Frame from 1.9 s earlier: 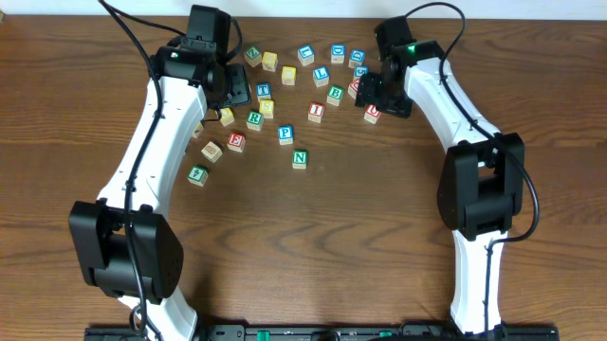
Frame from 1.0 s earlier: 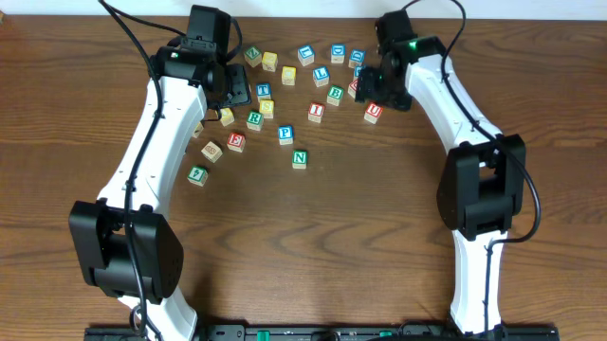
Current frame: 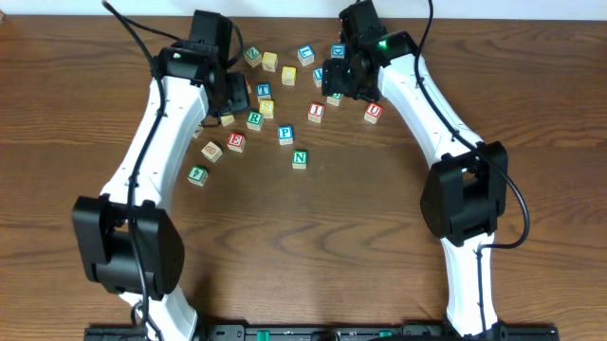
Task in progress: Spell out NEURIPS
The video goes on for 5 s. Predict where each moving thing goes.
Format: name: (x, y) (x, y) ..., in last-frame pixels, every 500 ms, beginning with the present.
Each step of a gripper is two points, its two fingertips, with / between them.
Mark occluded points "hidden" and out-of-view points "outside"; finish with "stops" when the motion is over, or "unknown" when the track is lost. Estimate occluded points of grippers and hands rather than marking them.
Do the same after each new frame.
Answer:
robot's left gripper: (209, 106)/(238, 104) (218, 129)/(244, 130) (226, 132)/(247, 135) (228, 141)/(247, 143) (232, 140)/(243, 142) (238, 114)/(251, 115) (312, 135)/(324, 138) (315, 153)/(327, 155) (311, 154)/(324, 156) stops
robot's right gripper: (325, 87)/(354, 90) (327, 91)/(359, 93) (327, 91)/(360, 93) (327, 92)/(360, 94) (332, 90)/(365, 92) (391, 64)/(426, 73) (410, 68)/(448, 78) stops

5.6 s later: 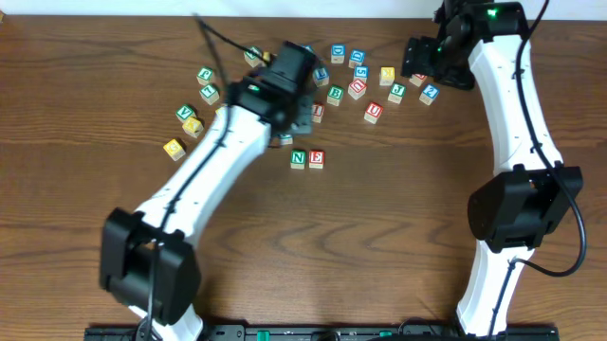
red U block: (373, 113) (373, 113) (373, 113) (373, 113) (373, 113) (373, 115) (374, 118) (373, 120) (352, 138) (343, 147) (339, 154)
robot's left gripper: (278, 114)/(296, 115) (220, 107)/(238, 106) (212, 106)/(230, 105) stops
robot's right gripper: (403, 71)/(443, 79) (374, 66)/(413, 71) (363, 69)/(401, 74) (361, 75)/(395, 83) (358, 97)/(388, 106) (362, 107)/(381, 113) (370, 114)/(378, 116) (369, 116)/(378, 117) (345, 136)/(354, 136) (335, 152)/(343, 151) (330, 156)/(340, 156)

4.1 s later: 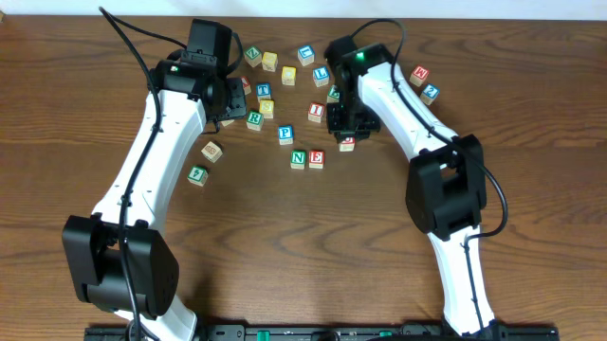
red U block: (347, 142) (342, 149) (338, 156) stops
robot's right gripper: (342, 140)/(350, 140) (333, 153)/(341, 152) (331, 159)/(341, 158) (328, 159)/(343, 158) (327, 155)/(342, 154) (326, 137)/(341, 137) (338, 104)/(354, 104) (367, 77)/(388, 78) (372, 66)/(400, 69) (368, 61)/(401, 64) (364, 68)/(396, 70)

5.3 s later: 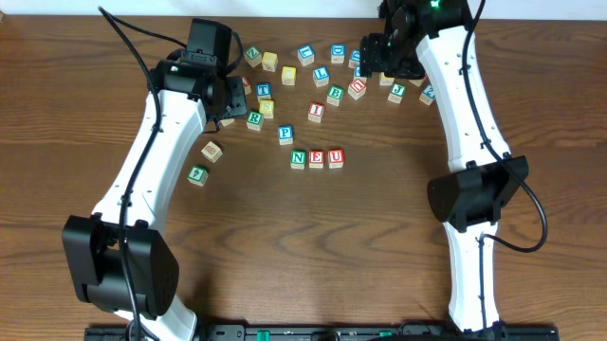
robot's left gripper: (212, 104)/(231, 103) (212, 104)/(231, 102) (218, 104)/(237, 103) (218, 104)/(237, 103) (219, 104)/(237, 102) (217, 88)/(245, 88) (230, 106)/(255, 108) (239, 115)/(262, 119) (246, 117)/(261, 119) (248, 116)/(258, 118) (254, 99)/(266, 100)
robot's right gripper: (363, 71)/(395, 73) (360, 72)/(393, 74) (357, 73)/(390, 74) (355, 73)/(388, 75) (349, 71)/(382, 72) (348, 72)/(381, 73) (348, 75)/(382, 75) (348, 75)/(382, 75) (349, 75)/(384, 75) (349, 74)/(384, 75) (374, 67)/(409, 70)

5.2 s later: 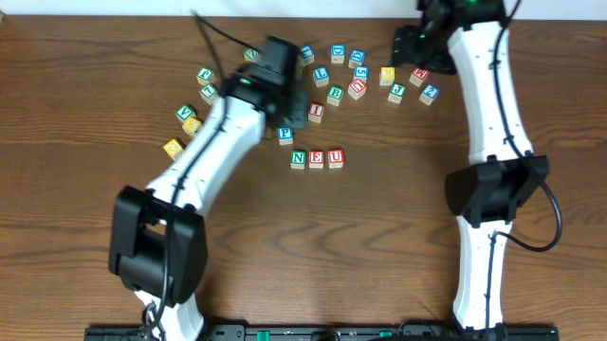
robot's left gripper: (287, 111)/(299, 113) (350, 143)/(362, 147) (352, 152)/(364, 155) (349, 153)/(361, 155) (346, 154)/(362, 156) (346, 153)/(362, 156) (345, 131)/(364, 135) (268, 108)/(288, 109) (223, 99)/(243, 98) (222, 104)/(242, 103) (222, 104)/(242, 104)
robot's right gripper: (398, 61)/(433, 67) (423, 60)/(459, 69) (423, 62)/(459, 70) (423, 63)/(459, 71) (423, 64)/(459, 71) (423, 65)/(459, 72) (423, 66)/(459, 73) (401, 66)/(438, 71) (373, 68)/(410, 70) (364, 70)/(401, 71) (363, 71)/(401, 71)

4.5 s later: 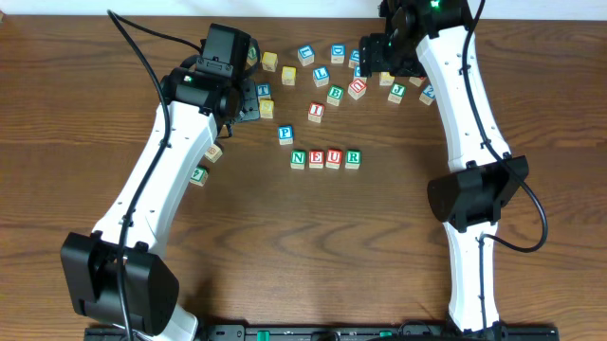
robot's left gripper: (222, 104)/(242, 103) (222, 104)/(242, 104) (222, 105)/(242, 104) (222, 105)/(242, 104) (223, 103)/(242, 102) (226, 99)/(246, 98) (227, 94)/(247, 93) (253, 79)/(276, 79) (286, 92)/(308, 94) (303, 102)/(324, 105) (305, 107)/(326, 110)
robot's right gripper: (364, 70)/(401, 71) (363, 71)/(401, 71) (363, 71)/(400, 72) (363, 74)/(401, 74) (363, 74)/(401, 74) (363, 72)/(401, 73) (360, 64)/(396, 65) (351, 68)/(387, 69) (352, 70)/(387, 71) (361, 69)/(396, 72) (386, 69)/(421, 74)

